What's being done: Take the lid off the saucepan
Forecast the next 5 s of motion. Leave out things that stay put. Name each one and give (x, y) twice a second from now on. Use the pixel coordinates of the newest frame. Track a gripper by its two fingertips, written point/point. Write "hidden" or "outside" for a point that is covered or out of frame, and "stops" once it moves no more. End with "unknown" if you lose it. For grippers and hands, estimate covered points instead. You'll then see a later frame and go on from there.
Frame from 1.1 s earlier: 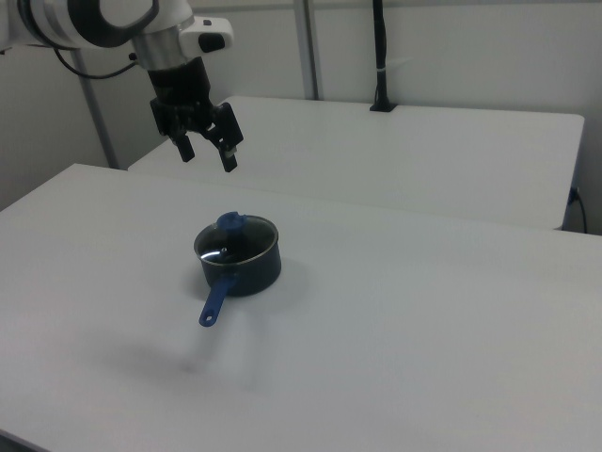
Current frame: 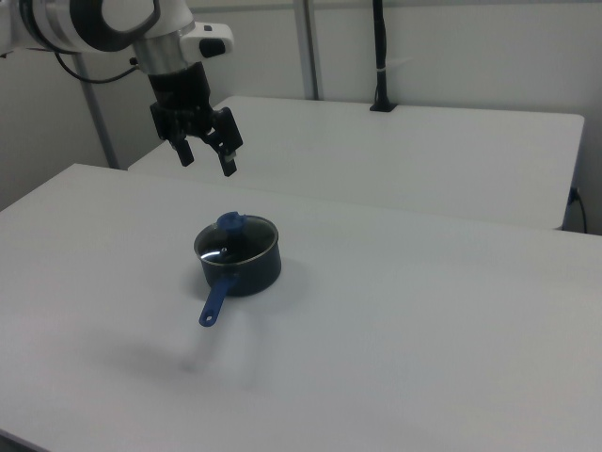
glass lid with blue knob: (236, 238) (236, 238) (236, 238) (236, 238) (236, 235) (242, 240) (268, 266) (292, 292) (289, 313) (285, 333) (281, 353)
gripper: (231, 173)/(192, 164) (239, 174)/(199, 167) (255, 196)/(221, 185) (242, 223)/(215, 209) (245, 235)/(220, 221) (244, 228)/(228, 218) (254, 218)/(235, 211) (308, 290)/(278, 284) (313, 349)/(285, 341) (295, 352)/(268, 343) (312, 309)/(276, 294)

